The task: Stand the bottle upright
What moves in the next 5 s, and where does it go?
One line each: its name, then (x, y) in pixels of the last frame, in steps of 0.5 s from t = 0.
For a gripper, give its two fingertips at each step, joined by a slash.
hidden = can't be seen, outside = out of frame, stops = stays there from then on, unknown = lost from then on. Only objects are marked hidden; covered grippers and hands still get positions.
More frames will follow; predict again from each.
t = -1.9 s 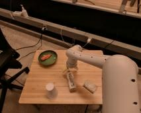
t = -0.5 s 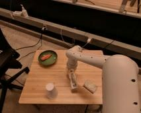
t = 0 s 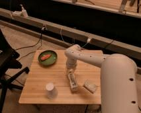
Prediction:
clear plastic bottle: (73, 81) (74, 81) (73, 79) (72, 76) (72, 73) (71, 70) (70, 67) (69, 65) (69, 62) (68, 60) (67, 58)
robot's right gripper: (68, 73)/(75, 72) (70, 72)/(71, 71) (70, 69)/(71, 69) (68, 59)/(69, 59) (66, 57)/(71, 56) (66, 59)/(71, 58) (67, 57)/(72, 56) (68, 57)/(71, 56) (68, 51)/(69, 50) (65, 49)/(70, 48) (65, 49)/(70, 49)

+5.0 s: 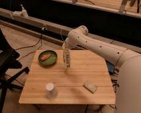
clear plastic bottle: (67, 58) (66, 58) (67, 59) (66, 57) (65, 55) stops
robot's right gripper: (65, 49)/(70, 49) (65, 50)/(70, 49) (65, 51)/(70, 50) (67, 48)/(67, 48) (66, 46)/(67, 46) (65, 47)/(68, 46) (64, 47)/(68, 46) (66, 45)/(67, 45) (66, 44)/(67, 44) (64, 45)/(68, 44) (64, 45)/(68, 44)

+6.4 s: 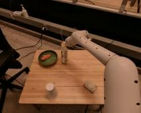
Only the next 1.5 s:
robot's right gripper: (63, 46)/(68, 45) (61, 46)/(69, 44) (59, 46)/(70, 43) (61, 46)/(69, 43)

